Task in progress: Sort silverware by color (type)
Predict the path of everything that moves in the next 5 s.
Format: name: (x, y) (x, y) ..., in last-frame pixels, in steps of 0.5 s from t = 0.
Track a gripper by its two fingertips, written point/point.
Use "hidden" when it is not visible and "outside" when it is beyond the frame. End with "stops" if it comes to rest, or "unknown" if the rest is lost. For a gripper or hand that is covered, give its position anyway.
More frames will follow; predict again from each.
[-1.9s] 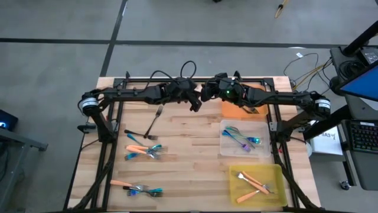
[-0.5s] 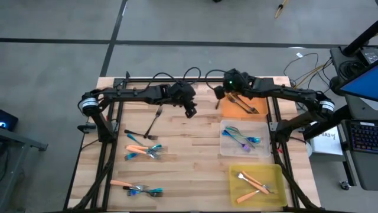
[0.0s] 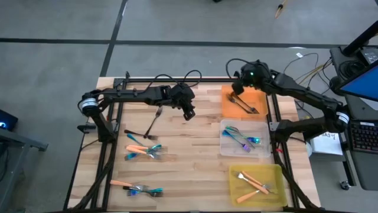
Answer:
black fork: (237, 88) (245, 89) (243, 93) (242, 96) (243, 96) (243, 97) (238, 102) stops
robot's left gripper: (192, 102)/(194, 107) (189, 104)/(192, 108) (187, 105)/(190, 109) (187, 105)/(190, 109) (187, 104)/(190, 109) (187, 105)/(189, 109) (170, 111)/(172, 116) (156, 111)/(160, 116) (152, 116)/(155, 120) (154, 120)/(157, 123) (157, 121)/(157, 122)
robot's right gripper: (240, 76)/(240, 76) (249, 81)/(249, 81) (247, 85)/(247, 85) (250, 88)/(250, 88) (251, 91)/(251, 90) (247, 94)/(248, 93) (248, 90)/(250, 87) (245, 87)/(247, 84) stops

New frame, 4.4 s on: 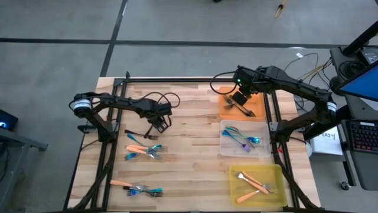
black fork: (154, 121) (158, 119) (162, 116) (176, 109) (193, 100) (206, 93) (206, 93) (206, 93) (221, 94) (242, 96) (246, 101)
robot's left gripper: (155, 120)/(158, 123) (156, 121)/(157, 122) (163, 114)/(163, 114) (189, 97)/(189, 97) (205, 93)/(205, 93) (207, 94)/(207, 94) (207, 93)/(207, 93) (205, 89)/(205, 90) (199, 92)/(202, 95) (198, 103)/(200, 107) (195, 108)/(197, 112)
robot's right gripper: (243, 89)/(246, 86) (243, 88)/(246, 86) (243, 90)/(245, 87) (226, 94)/(228, 92) (215, 94)/(215, 93) (210, 89)/(212, 86) (206, 84)/(210, 81) (208, 82)/(208, 82) (227, 80)/(227, 80) (243, 89)/(243, 89) (241, 94)/(241, 94)

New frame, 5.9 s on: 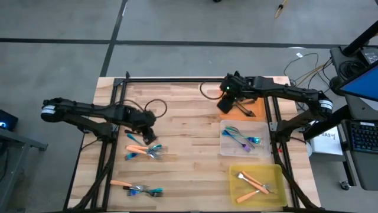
black fork: (142, 135) (142, 135) (142, 135) (149, 129) (156, 123) (163, 118) (194, 103) (201, 103) (201, 96) stops
robot's left gripper: (151, 130)/(153, 134) (142, 136)/(142, 140) (144, 133)/(145, 137) (146, 133)/(147, 138) (153, 131)/(153, 131) (168, 114)/(168, 114) (196, 103)/(196, 103) (206, 103)/(206, 103) (203, 93)/(203, 93) stops
robot's right gripper: (224, 98)/(227, 94) (214, 118)/(215, 114) (214, 125)/(215, 122) (216, 126)/(216, 122) (216, 125)/(216, 122) (220, 116)/(221, 114) (215, 119)/(217, 116) (206, 113)/(208, 109) (206, 108)/(209, 104) (206, 103)/(209, 100) (204, 103)/(208, 100)

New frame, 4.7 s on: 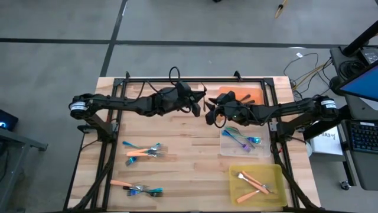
black fork: (204, 96) (204, 96) (204, 96) (206, 96) (206, 95) (219, 98) (231, 101) (239, 102) (241, 102) stops
robot's left gripper: (205, 93)/(205, 93) (204, 92)/(204, 92) (205, 91)/(205, 91) (206, 92)/(206, 92) (207, 93)/(207, 93) (204, 93)/(207, 97) (201, 111)/(203, 117) (202, 115)/(204, 121) (193, 122)/(196, 127) (154, 137)/(156, 144) (146, 150)/(147, 155)
robot's right gripper: (205, 102)/(208, 99) (205, 103)/(208, 100) (204, 102)/(207, 100) (204, 103)/(206, 100) (205, 101)/(205, 101) (206, 100)/(206, 100) (243, 94)/(243, 94) (251, 104)/(251, 104) (248, 104)/(249, 103) (244, 103)/(246, 100) (234, 100)/(236, 98)

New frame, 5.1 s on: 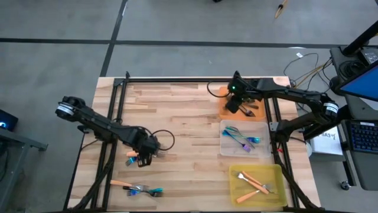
peach-handled fork: (145, 154) (145, 155) (145, 156) (148, 156) (158, 148) (172, 120) (179, 109) (182, 108) (189, 110) (193, 111) (209, 114)
robot's left gripper: (145, 150)/(146, 155) (148, 152)/(148, 156) (148, 156)/(148, 160) (149, 157)/(149, 158) (162, 151)/(162, 152) (176, 111)/(176, 112) (183, 105)/(184, 105) (186, 106)/(187, 106) (192, 108)/(193, 109) (196, 108)/(197, 109) (195, 107)/(198, 109)
robot's right gripper: (233, 99)/(235, 96) (232, 97)/(234, 95) (233, 97)/(234, 95) (232, 97)/(234, 95) (229, 102)/(231, 100) (202, 110)/(203, 108) (196, 105)/(197, 102) (196, 104)/(198, 99) (197, 101)/(199, 97) (198, 98)/(199, 97) (199, 97)/(199, 97)

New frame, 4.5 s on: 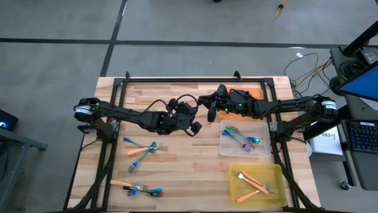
peach-handled fork: (193, 111) (209, 114) (225, 117) (239, 126) (248, 152) (255, 172) (255, 180) (250, 188) stops
robot's left gripper: (196, 108)/(197, 109) (195, 107)/(198, 109) (192, 108)/(197, 114) (187, 110)/(191, 115) (184, 110)/(188, 115) (182, 111)/(186, 116) (177, 110)/(182, 115) (175, 109)/(180, 114) (175, 109)/(179, 114) (154, 132)/(157, 138) (136, 143)/(140, 149)
robot's right gripper: (198, 98)/(199, 97) (199, 97)/(199, 97) (208, 92)/(208, 92) (231, 112)/(231, 112) (244, 151)/(244, 151) (258, 163)/(258, 162) (250, 172)/(250, 171) (259, 179)/(259, 178) (269, 176)/(269, 175) (238, 157)/(238, 155) (231, 151)/(231, 149)

